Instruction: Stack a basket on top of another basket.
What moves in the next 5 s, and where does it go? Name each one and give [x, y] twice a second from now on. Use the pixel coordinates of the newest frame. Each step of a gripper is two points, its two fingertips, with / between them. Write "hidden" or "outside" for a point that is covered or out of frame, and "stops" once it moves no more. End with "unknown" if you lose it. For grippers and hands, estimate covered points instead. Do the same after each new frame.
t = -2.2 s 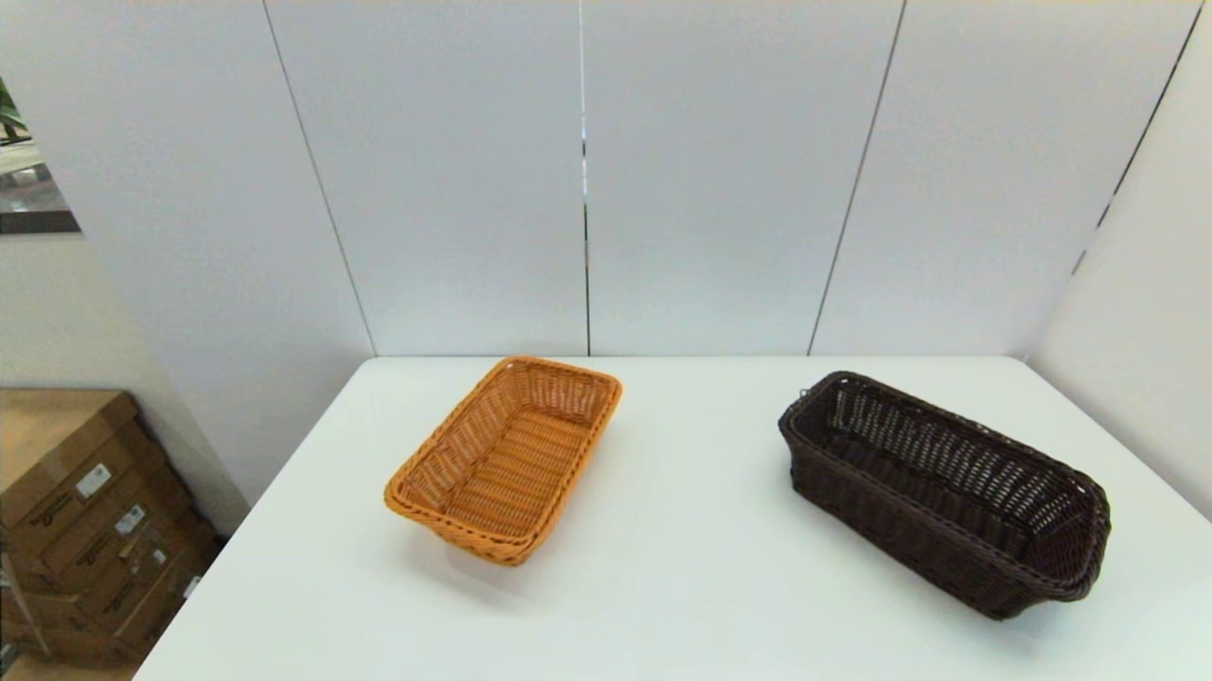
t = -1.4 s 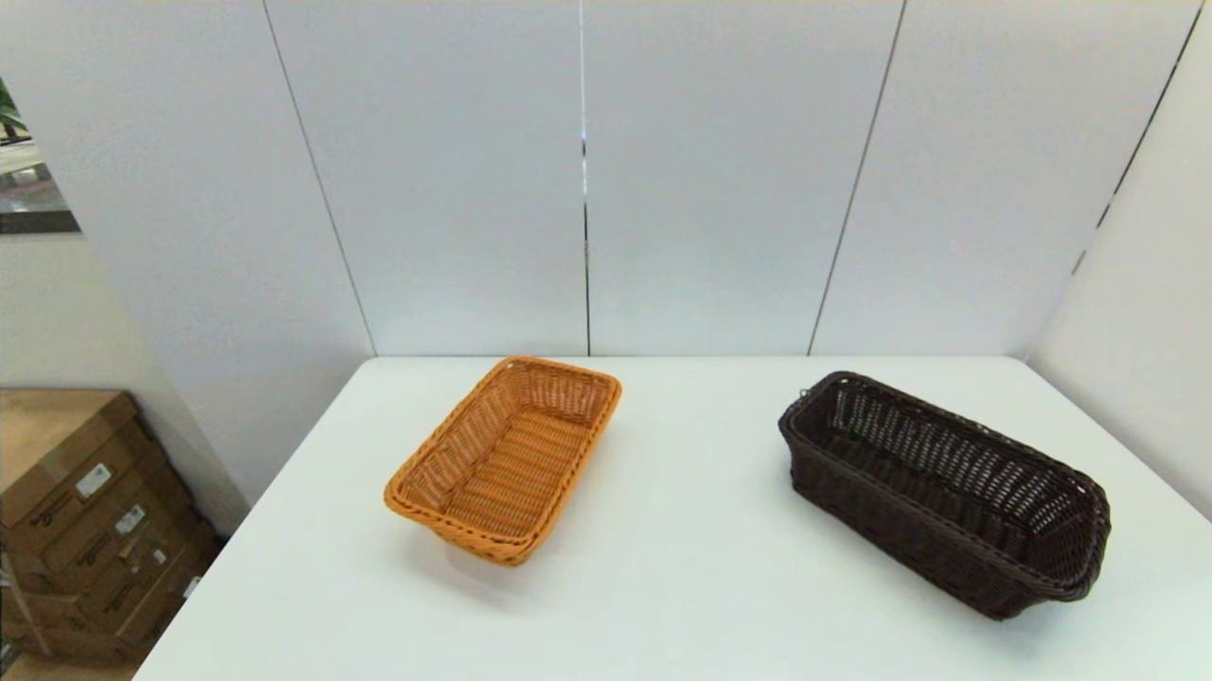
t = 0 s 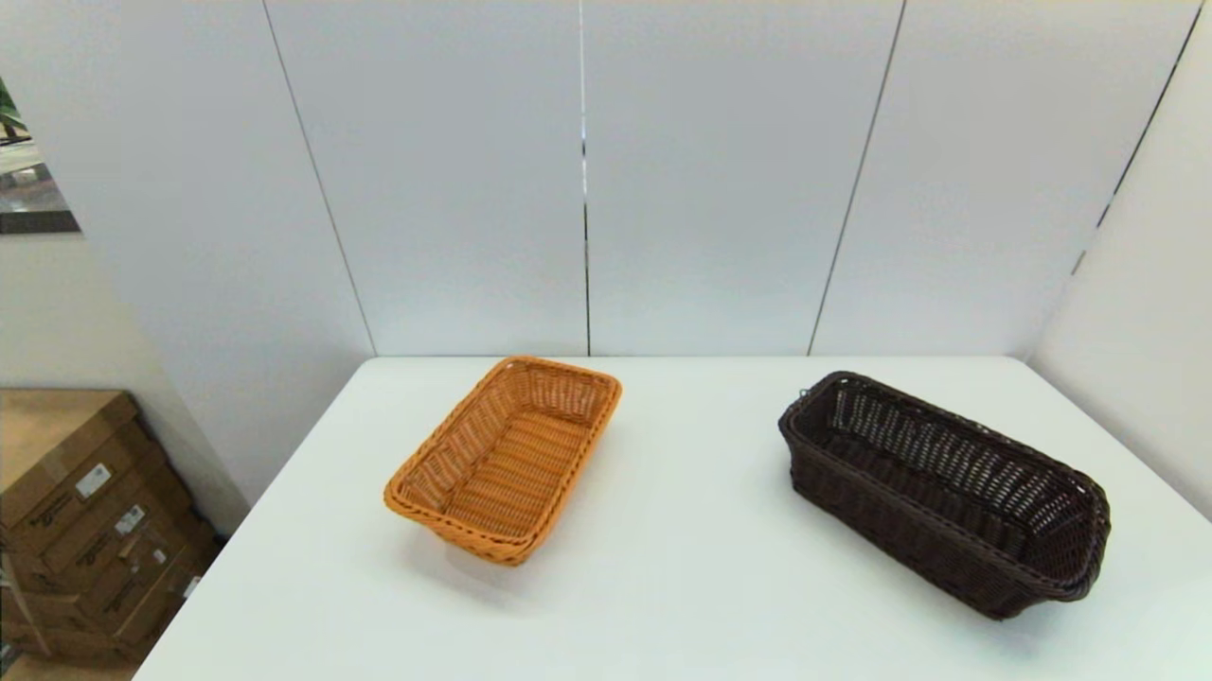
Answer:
robot's left gripper: outside outside [26, 534]/[160, 507] [209, 443]/[308, 398] [268, 472]/[355, 417] [300, 500]/[386, 440] [344, 524]/[428, 466] [360, 546]/[444, 489] [366, 560]/[449, 504] [377, 570]/[459, 515] [376, 570]/[456, 516]

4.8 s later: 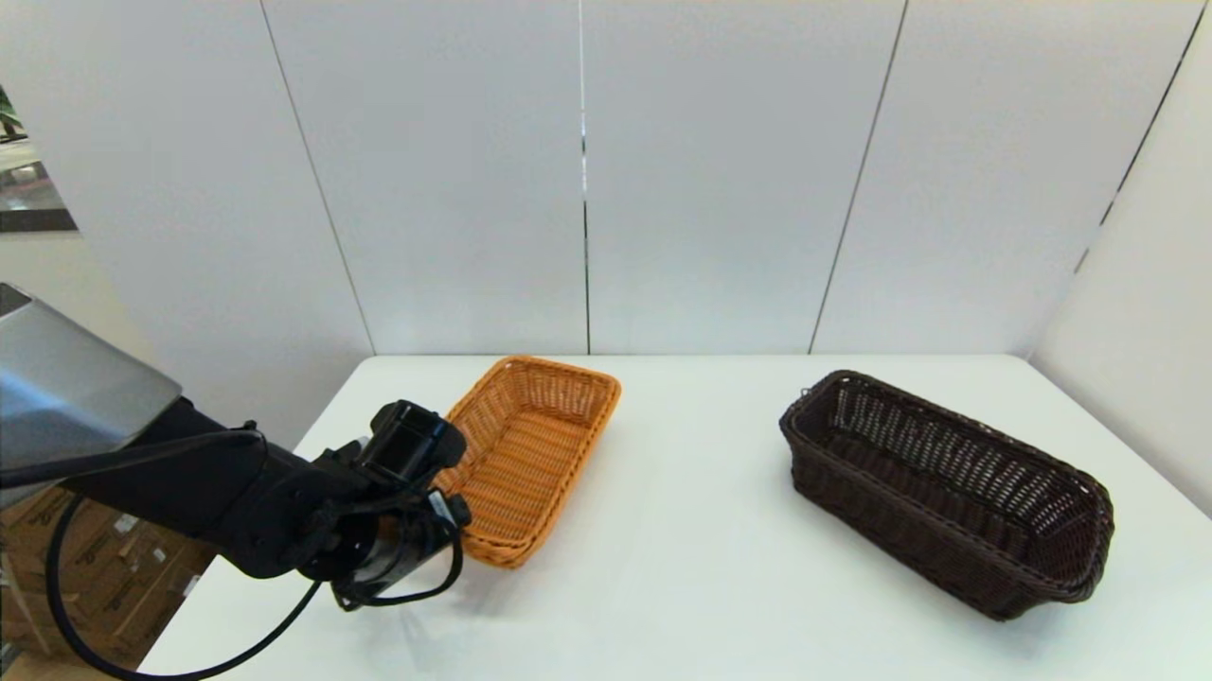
orange wicker basket: [506, 463] [500, 473] [536, 509] [537, 497] [552, 477] [599, 465] [647, 483] [652, 493] [654, 504] stops
robot's left gripper: [377, 572]/[459, 517] [393, 557]/[440, 525] [414, 540]/[425, 533] [409, 526]/[420, 519] [418, 461]/[430, 455] [465, 447]/[476, 441] [502, 453]/[513, 448] [520, 460]/[530, 455] [523, 477]/[533, 473] stops

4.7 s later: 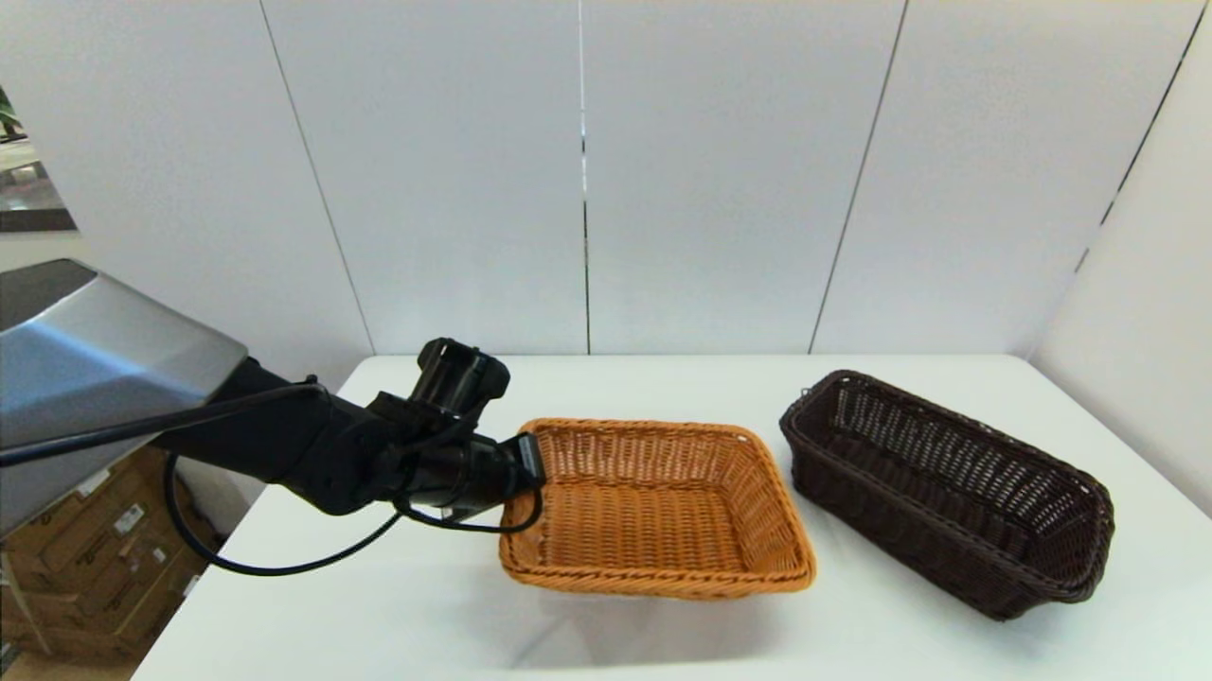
robot's left gripper: [528, 482]/[538, 477] [528, 487]/[537, 483] [526, 491]/[536, 487] [525, 493]/[535, 489] [524, 498]/[533, 494] [507, 503]/[551, 484] [486, 436]/[550, 412] [368, 345]/[460, 329] [116, 453]/[254, 445] outside/[65, 565] outside/[44, 675]

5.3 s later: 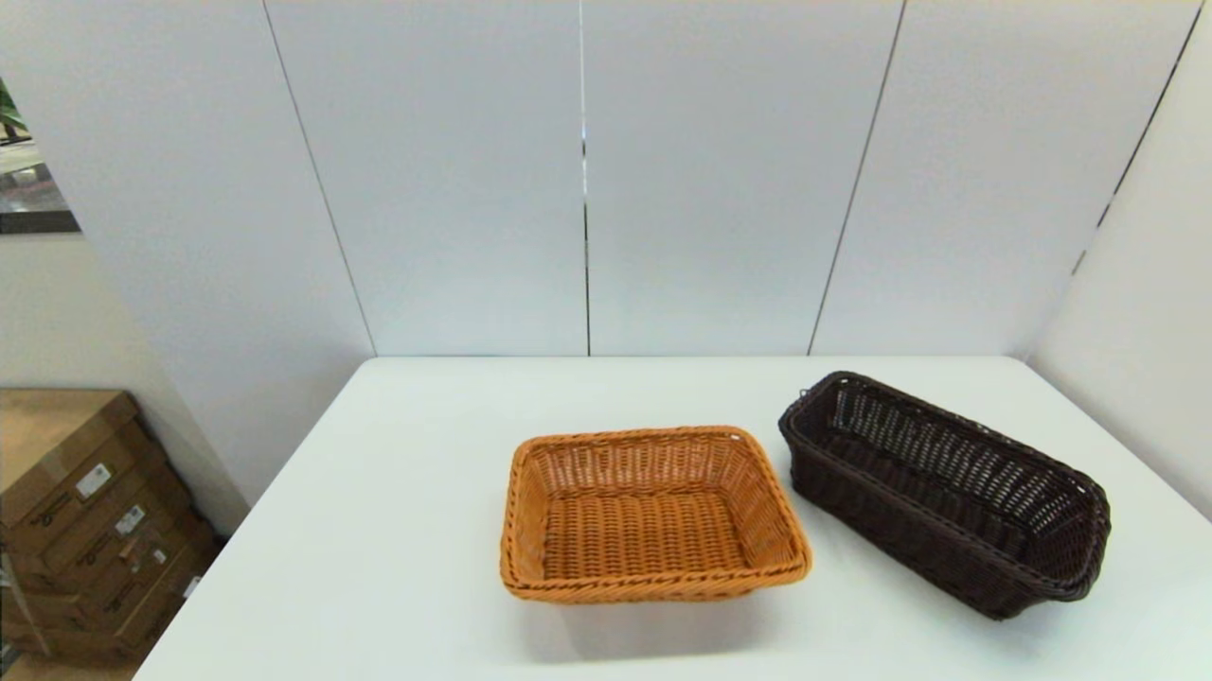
robot's right gripper: outside outside outside outside outside outside outside [1115, 556]/outside [1066, 477]/[1188, 499] [1074, 479]/[1200, 513] [1060, 487]/[1183, 521]

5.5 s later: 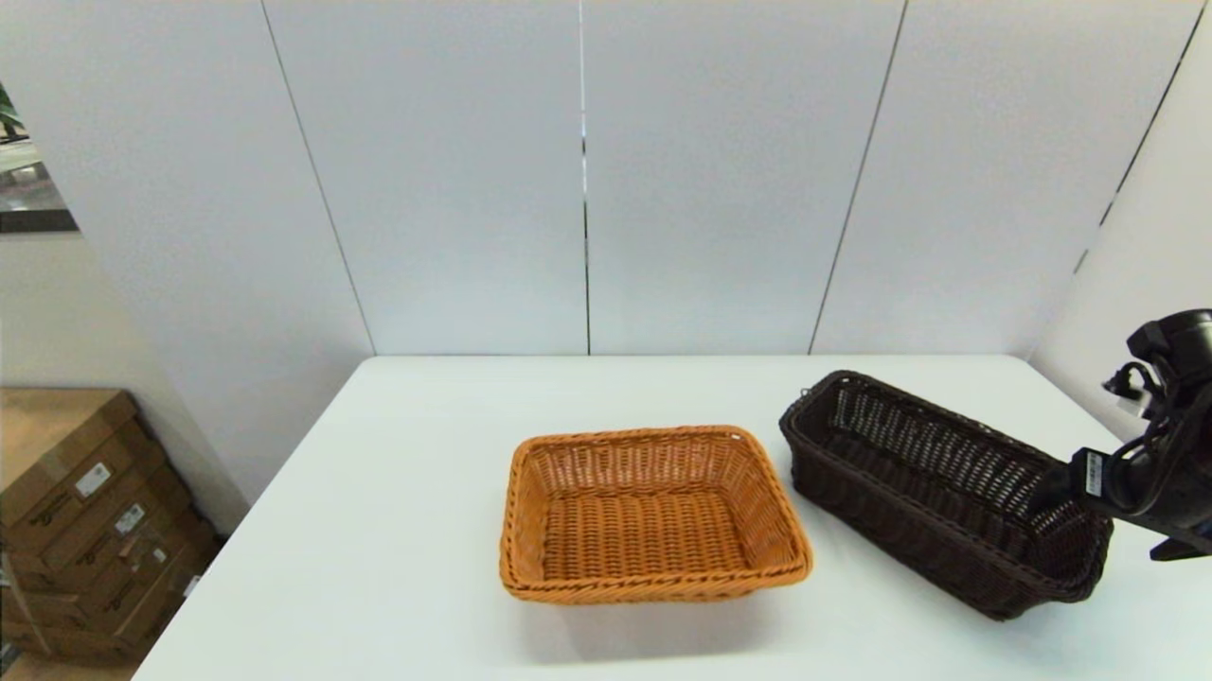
dark brown wicker basket: [943, 494] [943, 494] [943, 494] [943, 494] [943, 494] [940, 492] [942, 478] [954, 449] [956, 395] [895, 378] [792, 391]
robot's right gripper: [1031, 507]/[1147, 549] [1023, 508]/[1132, 562] [1009, 523]/[1115, 575] [1003, 529]/[1107, 581] [1015, 535]/[1092, 574] [1049, 537]/[1064, 544] [1047, 530]/[1061, 537] [1065, 467]/[1079, 475] [1084, 418]/[1098, 426] [1027, 354]/[1039, 362] [894, 348]/[905, 353]

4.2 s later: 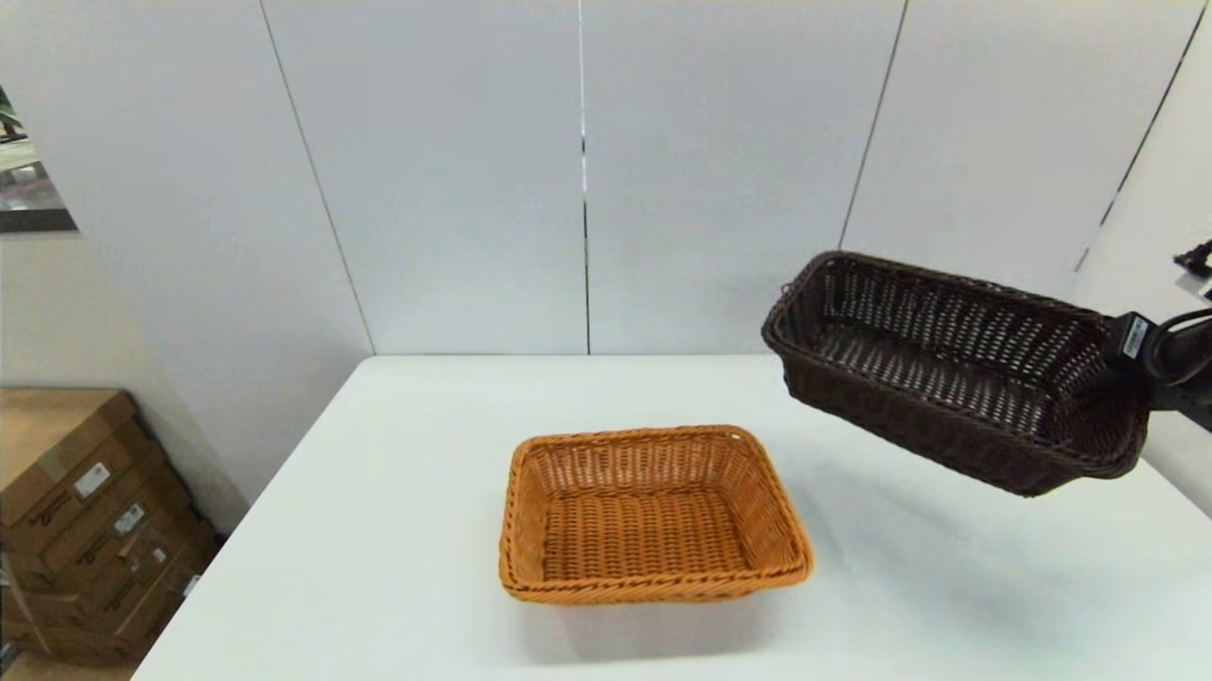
dark brown wicker basket: [956, 371] [853, 383] [751, 396] [671, 414] [661, 445] [650, 450] [651, 458] [653, 467] [659, 468] stops
robot's right gripper: [1074, 391]/[1086, 399] [975, 339]/[986, 346] [849, 362]/[861, 367] [788, 390]/[799, 393] [766, 416]/[776, 419] [753, 421]/[764, 424] [750, 433]/[760, 436] [751, 442]/[762, 444] [758, 449]/[768, 452] [763, 441]/[772, 444] [764, 438]/[774, 441]

